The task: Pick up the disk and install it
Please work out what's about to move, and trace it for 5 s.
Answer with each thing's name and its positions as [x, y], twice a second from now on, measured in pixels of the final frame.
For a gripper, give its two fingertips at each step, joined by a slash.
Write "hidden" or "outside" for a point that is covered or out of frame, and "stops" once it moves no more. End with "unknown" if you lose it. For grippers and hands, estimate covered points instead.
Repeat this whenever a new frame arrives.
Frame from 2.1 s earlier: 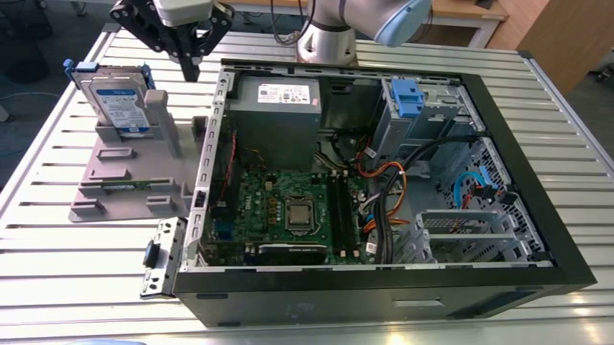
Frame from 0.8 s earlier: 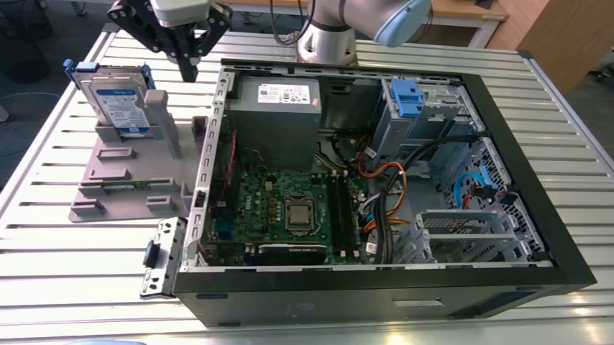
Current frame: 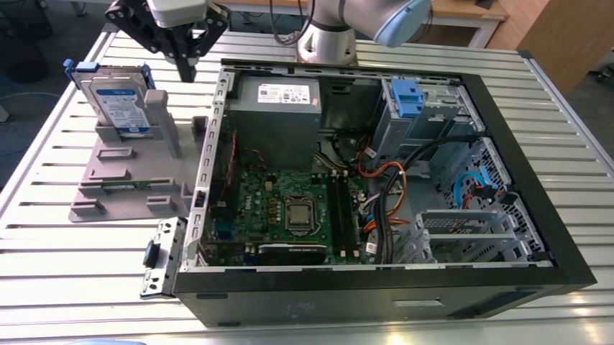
gripper: [193, 82]/[193, 82] [192, 82]/[191, 82] [191, 82]/[190, 82] [190, 82]/[189, 82] [189, 83]/[189, 83] [184, 85]/[184, 85] [184, 85]/[183, 85] [181, 87]/[181, 87] [180, 88]/[179, 88] [179, 88]/[179, 88] [174, 91]/[173, 91]

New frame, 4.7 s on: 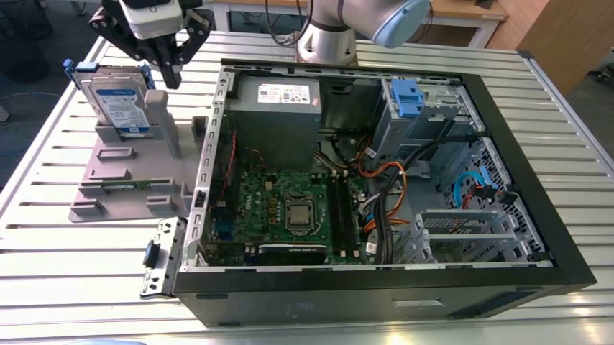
gripper: [178, 89]/[177, 89] [174, 91]/[173, 91] [172, 91]/[172, 91] [171, 91]/[170, 91] [170, 91]/[169, 91] [169, 91]/[168, 91] stops

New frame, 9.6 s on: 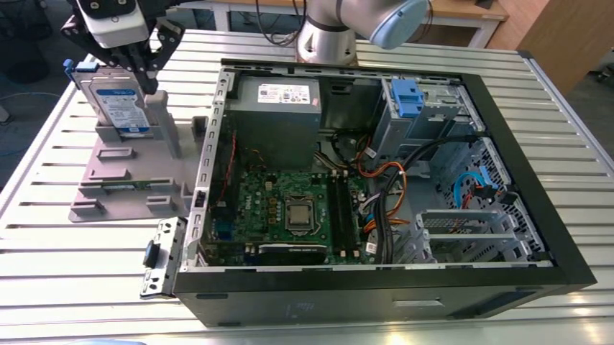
gripper: [156, 93]/[155, 93] [155, 94]/[154, 94] [154, 94]/[154, 94] [152, 94]/[152, 94] [149, 95]/[149, 95] [146, 96]/[145, 96] [145, 97]/[145, 97] [143, 97]/[143, 97] [142, 97]/[142, 97] [134, 106]/[134, 106] [134, 106]/[133, 106]

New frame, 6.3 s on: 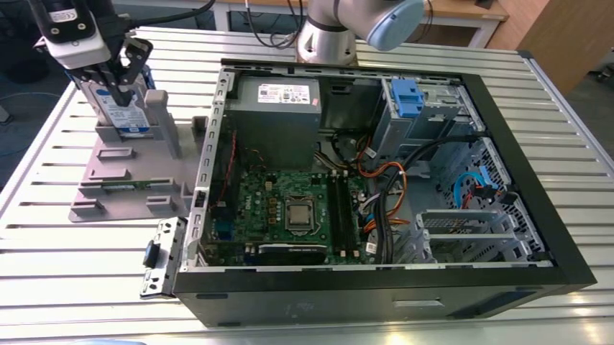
gripper: [130, 106]/[129, 106] [128, 106]/[128, 105] [127, 105]/[127, 105] [126, 105]/[126, 105] [125, 105]/[125, 105] [124, 105]/[123, 105] [122, 105]/[122, 105] [121, 105]/[121, 105] stops

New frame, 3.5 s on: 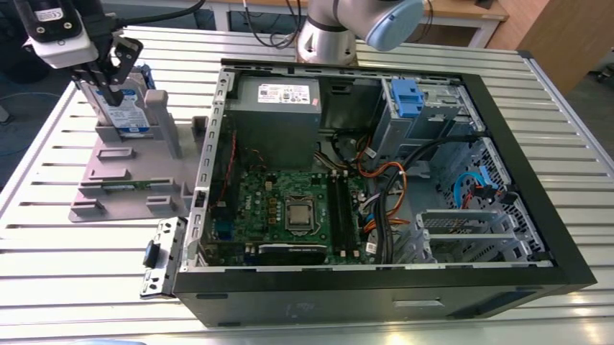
gripper: [121, 105]/[121, 105] [120, 105]/[120, 105] [119, 105]/[118, 105] [117, 105]/[117, 105] [116, 105]/[116, 105] [115, 105]/[114, 105] [114, 105]/[113, 105] [112, 105]/[112, 105] stops

